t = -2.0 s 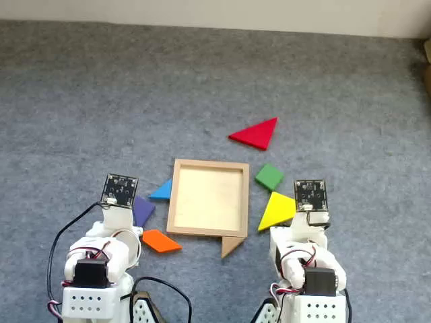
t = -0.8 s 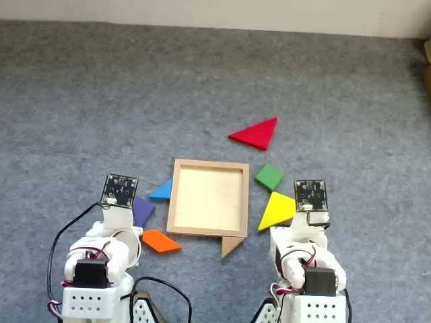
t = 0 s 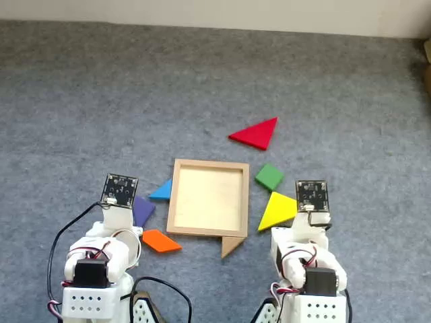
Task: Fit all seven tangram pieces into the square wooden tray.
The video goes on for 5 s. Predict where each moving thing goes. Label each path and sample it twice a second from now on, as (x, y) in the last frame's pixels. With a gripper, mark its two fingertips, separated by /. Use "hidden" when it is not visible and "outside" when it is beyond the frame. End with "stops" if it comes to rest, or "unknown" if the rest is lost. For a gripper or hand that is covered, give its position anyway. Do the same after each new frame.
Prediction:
yellow large triangle: (281, 210) (281, 210) (281, 210) (282, 210) (292, 212) (321, 209) stops
right gripper: (297, 229)/(304, 229) (310, 223)/(318, 224) (300, 195)/(307, 196) (279, 199)/(286, 201) (287, 210)/(294, 213) (319, 206)/(326, 209) (319, 189)/(329, 196) (317, 186)/(341, 208) (316, 187)/(341, 210) (315, 189)/(340, 212) (315, 190)/(339, 215)

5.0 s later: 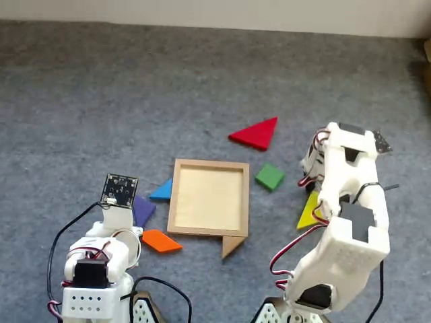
yellow large triangle: (321, 209) (321, 209) (321, 209) (319, 211) (316, 215) (315, 216) (315, 216) (315, 216) (316, 216) (315, 214) (291, 197)
right gripper: (315, 190)/(339, 215) (314, 191)/(339, 215) (314, 191)/(339, 215) (310, 193)/(336, 216) (291, 181)/(320, 200) (295, 183)/(324, 204) (304, 196)/(331, 219) (304, 201)/(329, 223) (308, 201)/(330, 223) (308, 198)/(328, 219) (279, 183)/(304, 198)

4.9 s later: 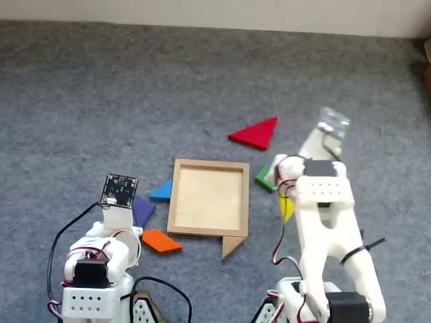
yellow large triangle: (299, 197) (261, 196) (238, 196) (229, 196) (226, 195) (225, 199) (224, 201) (225, 201) (230, 201) (238, 204) (238, 204)
right gripper: (288, 182)/(312, 199) (244, 188)/(272, 193) (216, 193)/(246, 191) (208, 195)/(238, 193) (205, 195)/(235, 193) (203, 200)/(233, 198) (201, 192)/(234, 190) (201, 194)/(234, 190) (205, 198)/(238, 192) (219, 189)/(251, 183) (233, 152)/(265, 147)

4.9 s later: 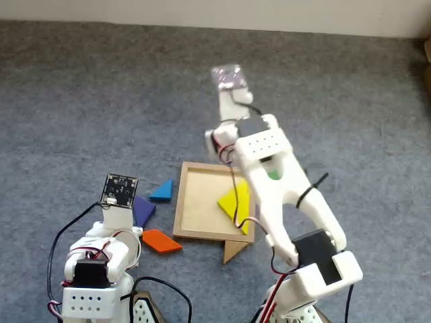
red large triangle: (257, 134) (257, 135) (257, 135) (261, 145) (261, 145) (261, 145) (261, 145) (262, 145) (263, 143) (265, 140) (245, 144)
right gripper: (230, 155)/(263, 149) (246, 143)/(277, 139) (263, 131)/(291, 129) (288, 144)/(315, 136) (297, 137)/(326, 124) (266, 154)/(300, 137) (261, 159)/(291, 136) (257, 162)/(283, 135) (257, 159)/(280, 134) (257, 155)/(278, 134) (243, 162)/(262, 140)

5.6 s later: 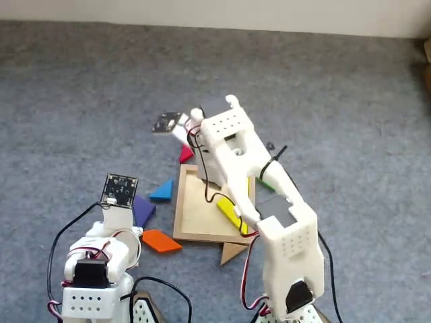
yellow large triangle: (237, 205) (237, 205) (237, 205) (238, 208) (239, 211) stops
red large triangle: (205, 153) (203, 151) (205, 154) (221, 161) (245, 168) (268, 174) (291, 180) (300, 179) (299, 174) (300, 170) (298, 170)
square wooden tray: (215, 204) (215, 204) (215, 204) (216, 207) (217, 210) stops
green square: (271, 176) (271, 176) (271, 176) (272, 178) (279, 183) (289, 192) (298, 200) (302, 204) stops
brown small triangle: (230, 252) (230, 252) (230, 252) (231, 255) (232, 258) stops
right gripper: (217, 177)/(233, 155) (199, 157)/(221, 143) (198, 153)/(222, 142) (214, 161)/(237, 148) (236, 169)/(258, 154) (258, 176)/(279, 159) (280, 182)/(300, 164) (289, 183)/(308, 164) (290, 180)/(308, 162) (293, 178)/(308, 159) (293, 173)/(310, 156)

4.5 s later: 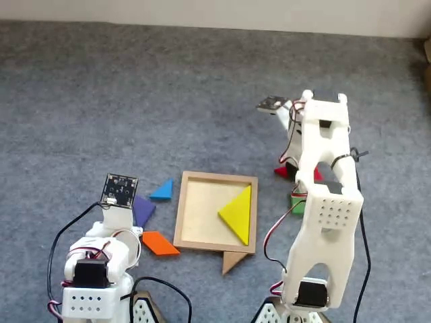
red large triangle: (300, 170) (298, 170) (298, 170) (297, 170) (307, 174) (308, 175) stops
right gripper: (293, 178)/(308, 159) (293, 173)/(310, 156) (290, 168)/(312, 149) (287, 184)/(308, 159) (294, 175)/(316, 154) (298, 167)/(323, 149) (300, 175)/(330, 159) (298, 185)/(328, 172) (300, 184)/(327, 172) (302, 184)/(326, 171) (300, 184)/(322, 171)

